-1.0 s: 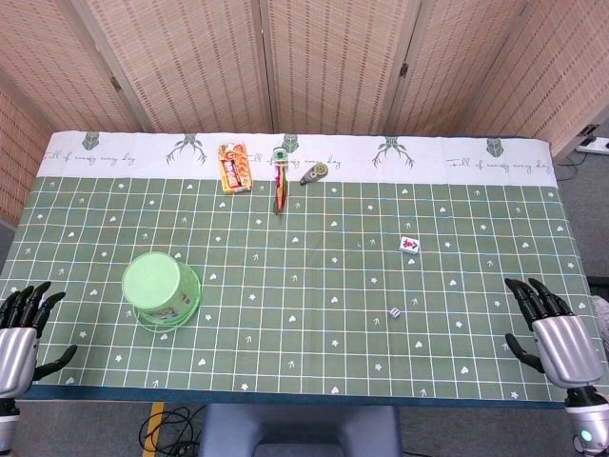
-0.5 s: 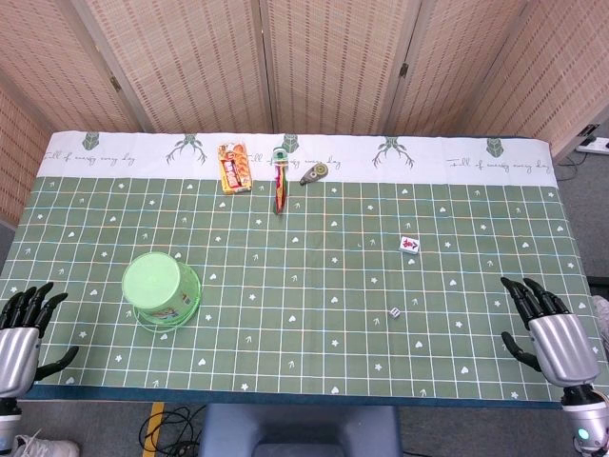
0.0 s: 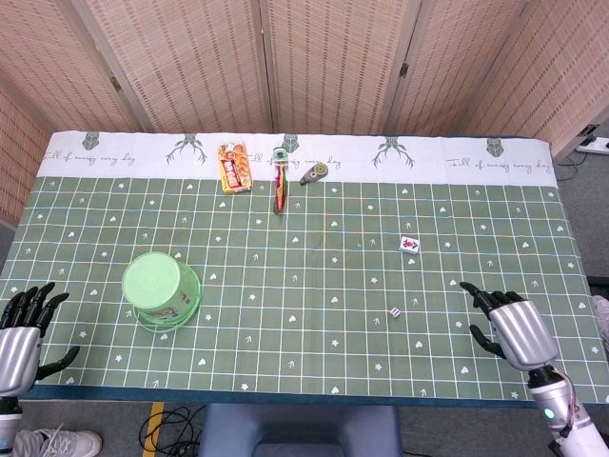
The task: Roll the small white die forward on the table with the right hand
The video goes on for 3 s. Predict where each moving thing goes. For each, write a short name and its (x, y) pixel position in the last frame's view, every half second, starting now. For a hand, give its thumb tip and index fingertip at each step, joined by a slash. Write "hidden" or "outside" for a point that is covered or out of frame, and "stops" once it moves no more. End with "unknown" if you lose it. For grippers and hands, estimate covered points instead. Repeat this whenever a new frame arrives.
small white die: (395, 312) (395, 312) (395, 312) (395, 312) (397, 308) (396, 276) (380, 242)
left robot hand: (78, 348)/(69, 295) (70, 351)/(59, 298) (66, 352)/(55, 299) stops
right robot hand: (472, 327)/(461, 284) (420, 322)/(408, 299) (402, 322)/(392, 304) (399, 320)/(391, 305) (398, 314)/(392, 303) (403, 293)/(397, 273) (425, 290)/(415, 244)

